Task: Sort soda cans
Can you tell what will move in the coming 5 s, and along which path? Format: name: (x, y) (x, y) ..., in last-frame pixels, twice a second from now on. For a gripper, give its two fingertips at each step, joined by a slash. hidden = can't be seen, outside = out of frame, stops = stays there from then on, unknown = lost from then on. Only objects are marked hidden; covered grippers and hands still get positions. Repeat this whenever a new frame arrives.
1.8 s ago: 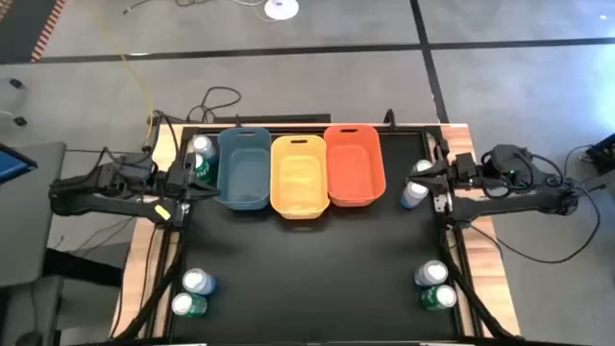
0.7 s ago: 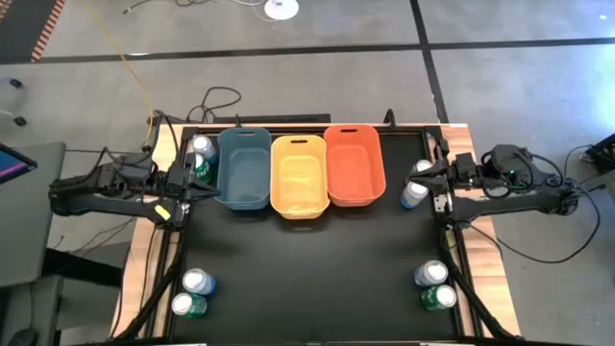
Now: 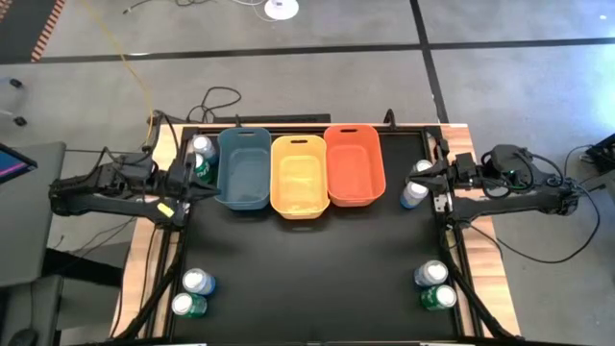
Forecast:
left gripper: (221, 190)/(221, 193) (231, 202)/(231, 204) (242, 206)/(242, 209) (250, 208)/(250, 211) (251, 205)/(251, 208) (249, 207)/(249, 210) (248, 211)/(248, 214) (239, 216)/(239, 219) (230, 210)/(230, 214) (219, 188)/(220, 194) (211, 170)/(215, 178)
right gripper: (406, 177)/(406, 180) (406, 177)/(406, 180) (400, 190)/(400, 193) (389, 202)/(389, 205) (381, 203)/(381, 207) (381, 207)/(381, 210) (380, 209)/(380, 211) (372, 216)/(372, 219) (367, 218)/(367, 221) (366, 210)/(366, 213) (365, 206)/(365, 208)

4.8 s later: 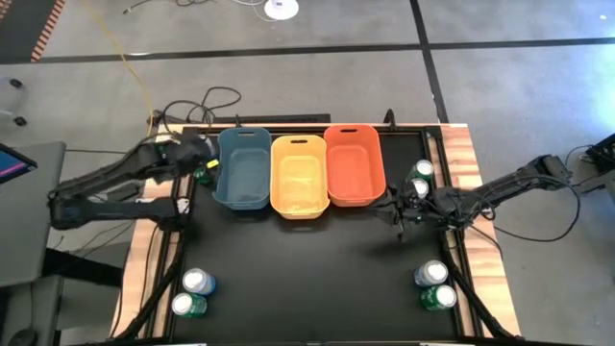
blue soda can: (206, 150) (206, 150) (206, 150) (206, 150) (206, 150) (207, 151) (208, 151) (208, 151) (208, 151) (210, 148) (212, 136)
left gripper: (212, 174)/(214, 182) (208, 164)/(216, 173) (204, 153)/(218, 164) (200, 143)/(220, 156) (200, 144)/(220, 155) (200, 145)/(219, 154) (200, 146)/(219, 154) (200, 147)/(219, 154) (201, 147)/(219, 153) (201, 143)/(220, 150) (205, 131)/(222, 140)
right gripper: (366, 206)/(366, 209) (364, 205)/(364, 208) (362, 205)/(362, 208) (360, 205)/(360, 208) (360, 206)/(360, 209) (359, 207)/(359, 210) (358, 208)/(358, 211) stops

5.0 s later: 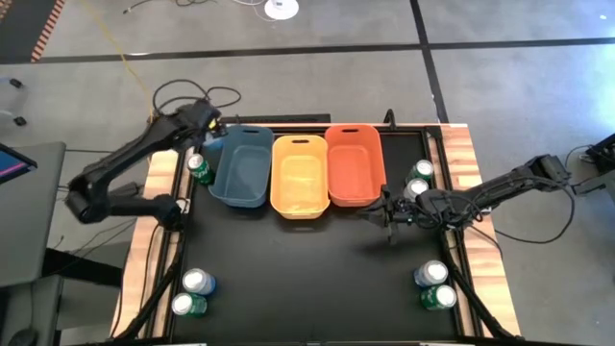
blue soda can: (212, 136) (226, 138) (238, 141) stops
left gripper: (205, 131)/(222, 140) (218, 133)/(236, 142) (229, 136)/(247, 144) (229, 141)/(250, 149) (227, 142)/(252, 150) (223, 143)/(246, 155) (216, 170)/(229, 193) (212, 225)/(209, 247) (211, 264)/(190, 281) (209, 272)/(188, 289) (209, 276)/(193, 291)

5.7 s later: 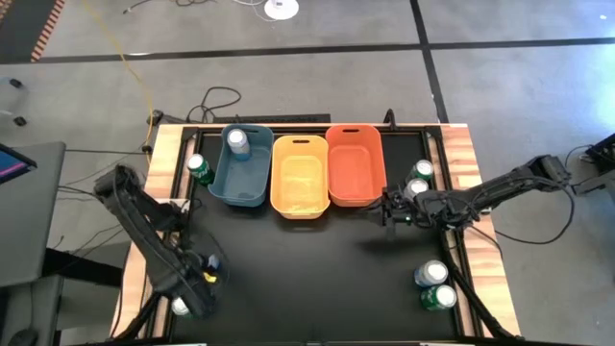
blue soda can: (206, 266) (238, 205) (250, 149) (254, 144) stops
left gripper: (212, 259)/(196, 274) (237, 194)/(232, 213) (242, 140)/(253, 159) (246, 139)/(261, 151) (249, 140)/(267, 149) (247, 137)/(267, 148) (244, 140)/(269, 151) (237, 146)/(265, 160) (230, 152)/(261, 169) (223, 159)/(257, 179) (221, 163)/(256, 179)
right gripper: (358, 209)/(358, 211) (358, 207)/(358, 210) (357, 205)/(357, 208) (357, 208)/(357, 211) (357, 210)/(357, 213) (357, 210)/(357, 213) (357, 210)/(357, 213) (364, 196)/(365, 200) (371, 182)/(373, 187) (378, 168)/(381, 174) (386, 174)/(390, 185)

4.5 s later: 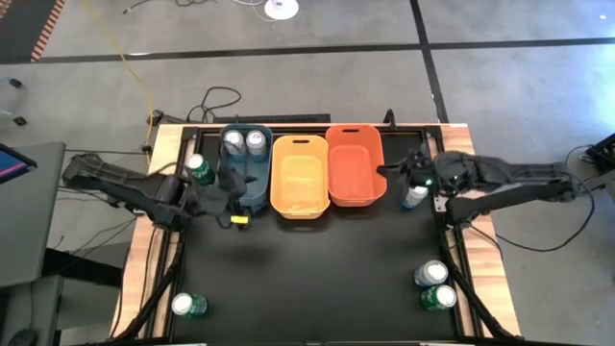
blue soda can: (414, 194) (414, 194) (413, 195) (412, 195) (409, 200) (407, 204) (395, 215) (362, 236) (331, 246) (320, 246) (318, 246)
left gripper: (223, 159)/(257, 179) (221, 163)/(256, 179) (220, 168)/(256, 179) (218, 173)/(256, 180) (218, 174)/(255, 181) (217, 175)/(254, 181) (226, 179)/(261, 190) (294, 220)/(296, 248) (323, 232)/(318, 263) (329, 233)/(324, 262) (329, 236)/(325, 260)
right gripper: (378, 168)/(381, 174) (386, 174)/(390, 185) (395, 179)/(398, 196) (404, 185)/(406, 207) (402, 189)/(406, 210) (400, 194)/(406, 213) (390, 205)/(399, 224) (359, 225)/(367, 245) (329, 235)/(337, 255) (319, 235)/(326, 255) (317, 235)/(324, 255)

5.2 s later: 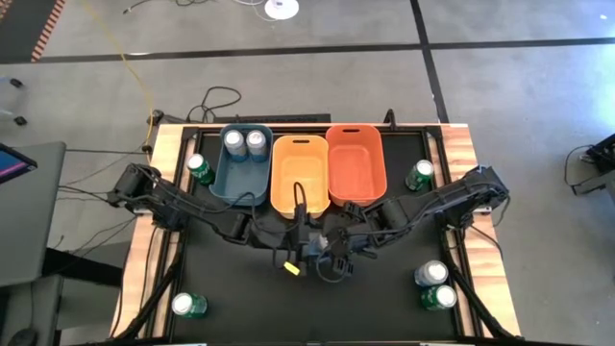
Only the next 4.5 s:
blue soda can: (317, 246) (318, 252) (313, 253) (313, 247) (313, 240) (313, 235) (312, 232) (299, 212) (259, 176) (252, 164)
left gripper: (329, 237)/(325, 259) (329, 243)/(322, 264) (324, 245)/(316, 267) (324, 239)/(317, 261) (324, 233)/(318, 256) (324, 228)/(319, 251) (321, 225)/(319, 246) (299, 204)/(306, 223) (249, 172)/(270, 181) (243, 160)/(263, 171)
right gripper: (316, 235)/(323, 255) (317, 239)/(325, 259) (314, 239)/(322, 259) (312, 233)/(320, 254) (311, 227)/(318, 248) (309, 222)/(316, 243) (308, 218)/(315, 243) (311, 206)/(315, 240) (340, 206)/(335, 240) (341, 202)/(332, 232)

